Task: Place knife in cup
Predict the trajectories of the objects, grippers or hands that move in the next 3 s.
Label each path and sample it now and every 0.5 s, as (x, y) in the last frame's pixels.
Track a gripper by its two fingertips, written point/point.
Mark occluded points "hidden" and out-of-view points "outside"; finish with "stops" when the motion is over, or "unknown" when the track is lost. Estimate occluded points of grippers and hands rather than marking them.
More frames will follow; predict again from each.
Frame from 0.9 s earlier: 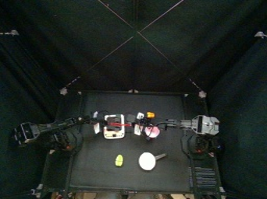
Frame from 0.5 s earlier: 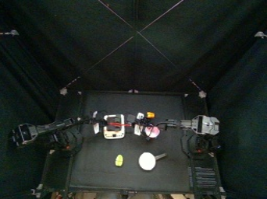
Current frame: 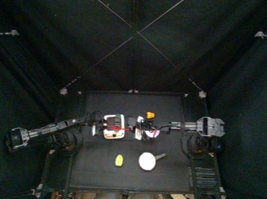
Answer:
red plastic knife: (118, 128) (119, 133) (129, 137) (144, 131) (153, 131) stops
robot's left gripper: (110, 122)/(111, 130) (104, 123)/(104, 130) stops
robot's right gripper: (129, 130)/(129, 129) (132, 136)/(132, 135) (140, 139)/(140, 139) (155, 135)/(156, 134) (164, 135)/(165, 134) (166, 134)/(166, 133) (163, 135)/(167, 130)

